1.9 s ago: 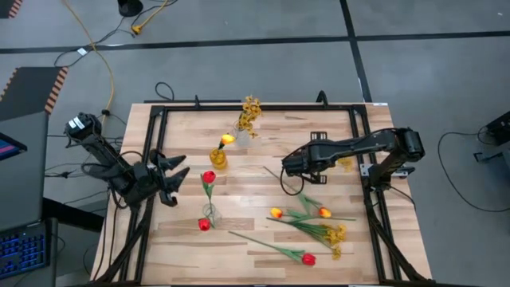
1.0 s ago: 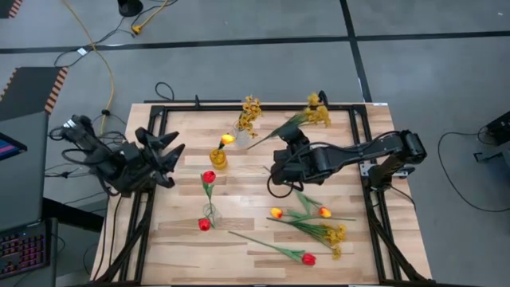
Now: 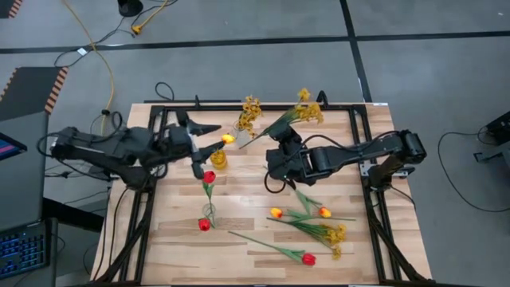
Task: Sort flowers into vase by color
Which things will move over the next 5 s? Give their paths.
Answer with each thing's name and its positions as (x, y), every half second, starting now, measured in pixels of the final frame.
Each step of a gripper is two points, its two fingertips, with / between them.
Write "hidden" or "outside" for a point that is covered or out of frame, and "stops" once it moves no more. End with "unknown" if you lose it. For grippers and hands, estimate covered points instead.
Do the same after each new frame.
bunch of small yellow flowers: (293, 116) (289, 126) (289, 133) (289, 133) (289, 133) (289, 134) (289, 134) (290, 132) (292, 130) (293, 127) (270, 107)
robot's left gripper: (221, 126)/(226, 139) (243, 128)/(246, 140) (259, 142)/(261, 154) (265, 146)/(268, 158) (263, 148)/(266, 158) (264, 151)/(265, 153) (264, 150)/(265, 152) (264, 149)/(265, 151) (265, 148)/(265, 150) (265, 145)/(266, 147) (257, 115)/(257, 117)
robot's right gripper: (282, 119)/(281, 119) (278, 128)/(278, 128) (276, 141)/(275, 141) (276, 141)/(275, 141) (276, 141)/(275, 141) (276, 141)/(275, 140) (276, 139)/(275, 139) (276, 140)/(275, 136) (284, 140)/(286, 133) (314, 125)/(320, 116) (339, 112)/(347, 103)

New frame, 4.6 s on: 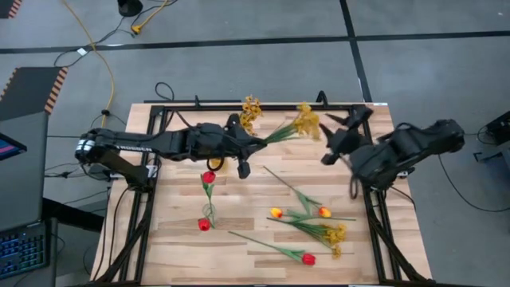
bunch of small yellow flowers: (293, 127) (265, 102) (236, 77) (228, 73) (227, 73) (238, 73) (246, 75) (248, 77) (254, 84) (273, 100) (288, 110)
robot's left gripper: (265, 142)/(266, 143) (248, 107)/(248, 109) (218, 97)/(219, 98) (214, 98)/(214, 99) (223, 97)/(223, 97) (236, 96)/(236, 97) (239, 98)/(239, 99) (240, 99)/(240, 100) (244, 101)/(243, 103) (261, 114)/(261, 116) (272, 120)/(271, 121)
robot's right gripper: (319, 123)/(326, 114) (341, 113)/(349, 104) (333, 123)/(341, 116) (324, 125)/(332, 119) (314, 126)/(322, 121) (310, 125)/(318, 119) (283, 125)/(290, 117) (275, 105)/(280, 97) (271, 105)/(275, 97) (268, 116)/(270, 106) (267, 120)/(269, 110)

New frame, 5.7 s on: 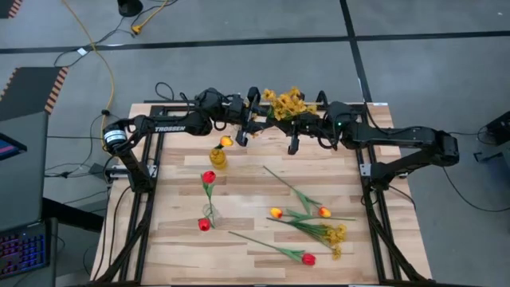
bunch of small yellow flowers: (285, 108) (288, 109) (284, 111) (282, 111) (276, 112) (274, 113) (274, 112) (273, 111) (272, 109) (253, 92) (227, 74)
robot's left gripper: (275, 116)/(273, 124) (273, 113)/(271, 123) (275, 112)/(274, 122) (278, 119)/(277, 130) (279, 119)/(278, 126) (279, 124)/(279, 124) (279, 123)/(279, 123) (278, 118)/(278, 119) (278, 119)/(278, 119) (270, 105)/(270, 105) (233, 79)/(233, 79)
robot's right gripper: (267, 119)/(267, 117) (274, 123)/(274, 121) (274, 125)/(275, 123) (272, 125)/(272, 124) (268, 128)/(268, 127) (267, 128)/(267, 126) (266, 128)/(267, 125) (267, 125)/(268, 122) (267, 125)/(268, 122) (272, 126)/(275, 116) (286, 126)/(290, 116)

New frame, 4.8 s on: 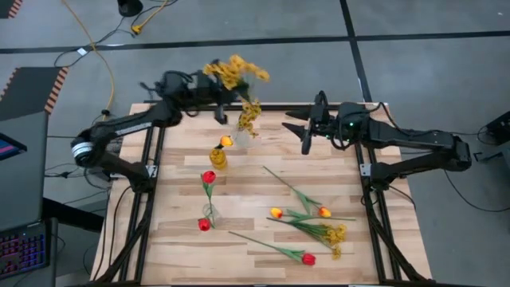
bunch of small yellow flowers: (234, 77) (220, 75) (222, 92) (222, 95) (229, 98) (231, 98) (233, 99) (235, 99) (235, 100) (236, 104) (236, 106)
robot's left gripper: (248, 85)/(248, 85) (227, 87)/(227, 87) (228, 100)/(228, 100) (228, 102)/(228, 102) (237, 104)/(237, 104) (238, 105)/(238, 106) (238, 105)/(239, 110) (238, 105)/(240, 112) (239, 110)/(239, 110) (239, 114)/(239, 115) (238, 115)/(238, 117)
robot's right gripper: (281, 123)/(285, 113) (291, 129)/(294, 119) (291, 131)/(294, 121) (286, 134)/(289, 124) (281, 137)/(284, 128) stops

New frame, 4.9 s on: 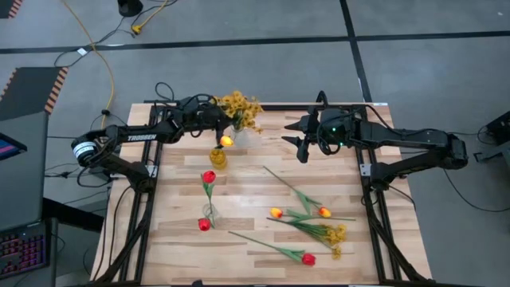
robot's left gripper: (238, 117)/(239, 118) (237, 113)/(239, 119) (233, 110)/(236, 121) (221, 110)/(224, 121) (207, 110)/(211, 122) (197, 124)/(200, 136) (198, 141)/(198, 153) (200, 154)/(198, 167) stops
robot's right gripper: (281, 137)/(284, 128) (281, 137)/(284, 128) (281, 137)/(284, 128) (281, 137)/(284, 128) (281, 137)/(284, 128) (282, 143)/(284, 134) (285, 164)/(287, 155) (288, 180)/(290, 171) (290, 193)/(293, 185) (293, 196)/(297, 188) (295, 191)/(297, 187)

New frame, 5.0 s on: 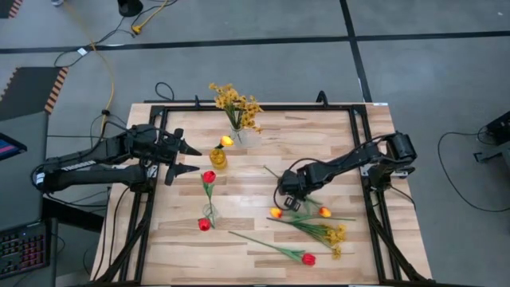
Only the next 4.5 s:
orange-yellow tulip: (304, 198) (305, 195) (301, 179) (296, 151) (295, 139) (295, 127) (293, 124) (291, 123) (289, 122) (284, 124)
robot's left gripper: (201, 155)/(200, 168) (201, 155)/(200, 168) (203, 151)/(201, 164) (202, 139)/(200, 153) (220, 125)/(219, 140) (248, 120)/(249, 135) (262, 124)/(262, 138) stops
robot's right gripper: (295, 191)/(297, 187) (297, 190)/(297, 189) (294, 179)/(294, 178) (283, 150)/(283, 149) (279, 133)/(278, 133) (280, 128)/(279, 128) (278, 128)/(278, 127) (276, 127)/(276, 126) (272, 125)/(272, 125) (269, 129)/(268, 129)

